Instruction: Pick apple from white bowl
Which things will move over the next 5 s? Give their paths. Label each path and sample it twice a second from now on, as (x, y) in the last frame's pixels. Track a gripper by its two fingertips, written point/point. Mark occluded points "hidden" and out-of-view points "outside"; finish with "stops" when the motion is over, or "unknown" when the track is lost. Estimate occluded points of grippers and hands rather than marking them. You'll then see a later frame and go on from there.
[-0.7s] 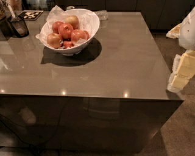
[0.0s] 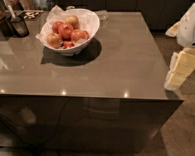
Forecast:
robot gripper: (170, 87)/(167, 34) (153, 80)/(155, 29) (137, 73)/(144, 25) (122, 62)/(133, 17) (108, 50)/(123, 10) (98, 43)/(115, 6) (86, 41)/(106, 9) (75, 39)/(98, 12) (67, 38)/(93, 15) (61, 37)/(88, 17) (60, 37)/(88, 17)

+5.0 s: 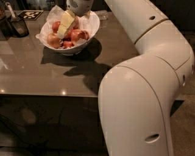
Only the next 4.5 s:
red apple: (79, 37) (79, 37) (79, 37) (80, 37) (81, 37) (82, 36) (82, 36) (80, 29) (80, 19) (81, 12)
robot gripper: (60, 37)/(88, 17) (60, 40)/(88, 22) (64, 41)/(88, 25) (69, 42)/(89, 27) (73, 42)/(90, 29) (76, 42)/(90, 30) (76, 41)/(89, 30) (74, 34)/(87, 23) (74, 24)/(87, 14) (75, 17)/(87, 7)

